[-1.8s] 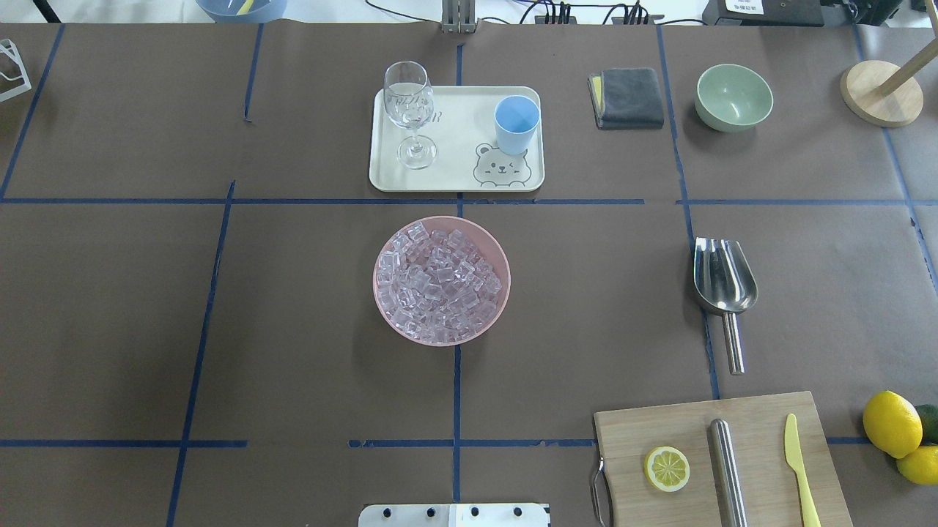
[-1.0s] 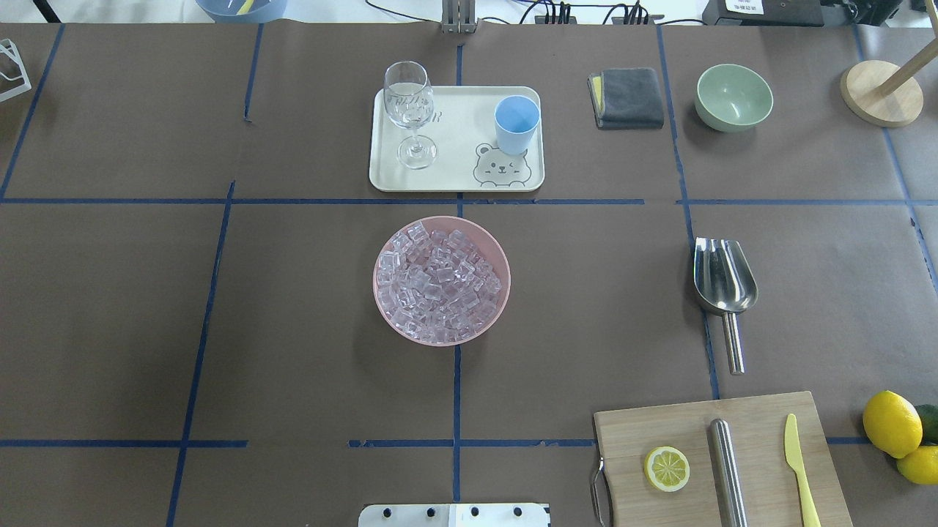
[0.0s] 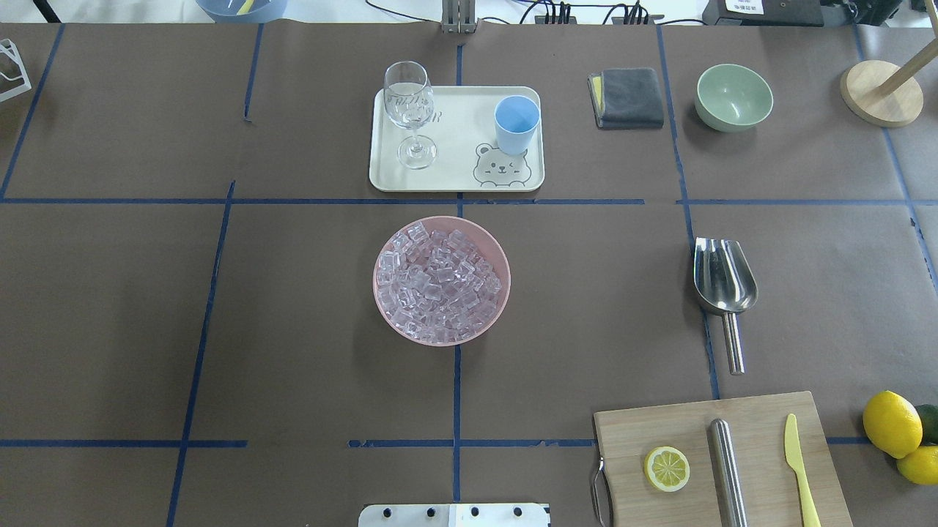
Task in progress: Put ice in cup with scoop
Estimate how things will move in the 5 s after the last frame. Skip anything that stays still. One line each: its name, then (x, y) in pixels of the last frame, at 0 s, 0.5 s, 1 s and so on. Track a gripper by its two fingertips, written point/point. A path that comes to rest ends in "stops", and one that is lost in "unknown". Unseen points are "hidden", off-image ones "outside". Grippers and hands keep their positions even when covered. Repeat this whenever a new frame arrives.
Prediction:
robot's left gripper: outside outside outside/(1, 136) (126, 149)/(142, 195) (263, 203)/(275, 251) (337, 264)/(342, 315) (372, 285)/(377, 336) stops
robot's right gripper: outside outside outside (910, 184)/outside (885, 184)/outside (855, 184)/(909, 178) (816, 197)/(870, 194) (767, 231)/(824, 233) (722, 296)/(781, 302) (705, 341)/(761, 344) (708, 348)/(752, 350)

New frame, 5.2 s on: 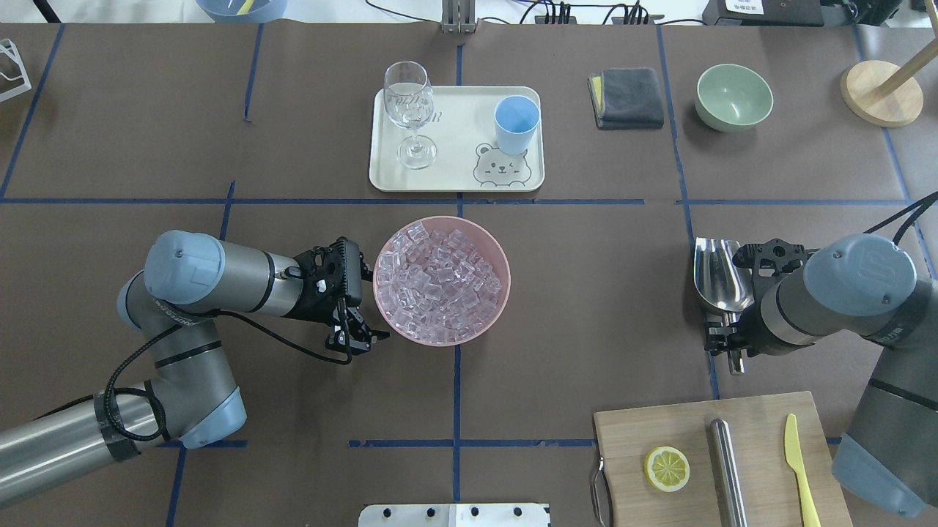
metal ice scoop: (725, 291) (724, 291) (719, 291) (702, 280) (660, 266) (612, 261) (565, 257) (543, 274) (513, 290) (489, 295) (470, 296)
robot's right gripper: (710, 351)/(746, 352) (709, 356)/(741, 357) (715, 357)/(729, 357) (705, 350)/(718, 350) (697, 328)/(708, 321) (672, 314)/(682, 304) (628, 316)/(639, 304) (616, 325)/(624, 311) (592, 320)/(600, 306) (568, 323)/(575, 308) (550, 324)/(556, 310)

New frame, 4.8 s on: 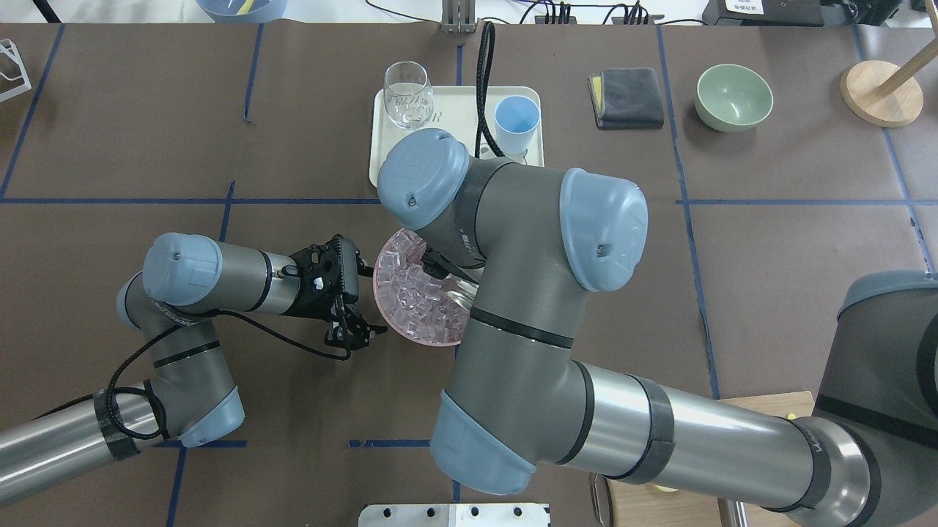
metal ice scoop: (475, 297) (460, 294) (451, 289) (445, 283) (445, 279) (450, 275) (459, 264) (490, 222) (521, 180) (544, 141) (561, 107)
robot's right gripper: (554, 324)/(561, 310) (541, 321)/(547, 307) (523, 317)/(529, 304) (518, 321)/(524, 308) (528, 325)/(534, 312) (527, 326)/(533, 313) (524, 324)/(531, 313) (533, 306)/(542, 295) (574, 252)/(585, 242) (598, 198)/(608, 188) (616, 156)/(626, 146)

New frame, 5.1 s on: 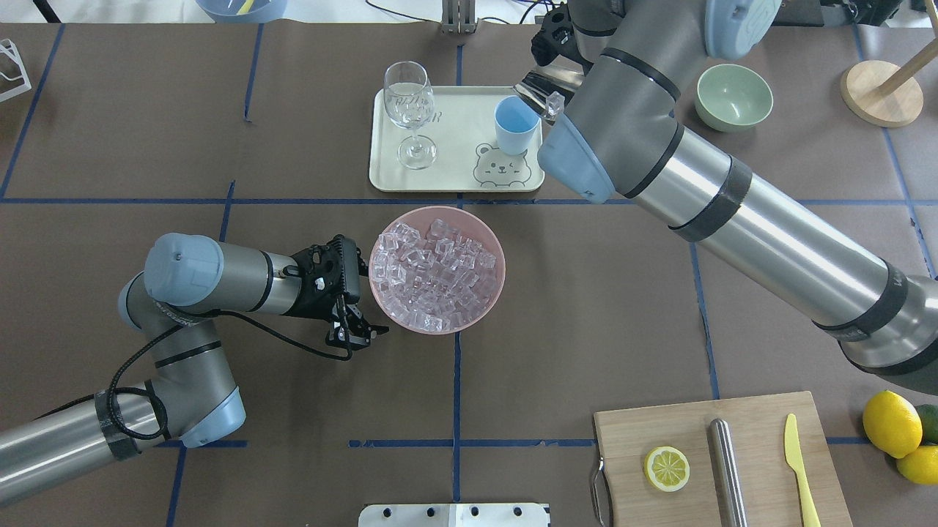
metal ice scoop: (564, 100) (574, 97) hidden hidden hidden hidden (596, 53) (649, 88) (729, 142) (792, 194) (777, 238)
robot's right gripper: (623, 153)/(632, 143) (653, 155)/(662, 144) (658, 149)/(667, 137) (647, 141)/(655, 129) (647, 141)/(655, 129) (643, 138)/(652, 127) (654, 104)/(665, 95) (714, 135)/(729, 129) (797, 214)/(814, 211) (787, 273)/(802, 272) (768, 322)/(782, 323)

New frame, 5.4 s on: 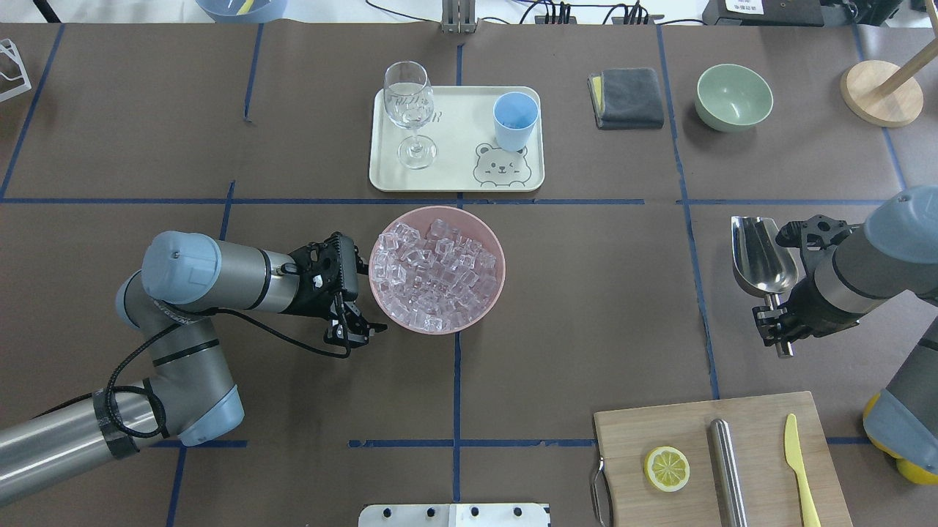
metal ice scoop: (765, 272) (757, 284) (748, 290) stops
robot's left gripper: (373, 277)/(379, 328) (374, 277)/(379, 328) (374, 278)/(379, 329) (374, 278)/(379, 329) (372, 276)/(377, 327) (358, 253)/(365, 304) (304, 206)/(316, 255) (213, 159)/(227, 206) (25, 88)/(58, 124) outside outside
robot's right gripper: (764, 342)/(778, 341) (757, 354)/(770, 354) (751, 359)/(765, 358) (733, 356)/(777, 353) (713, 309)/(770, 306) (770, 251)/(827, 241) (858, 222)/(915, 201) outside outside stops

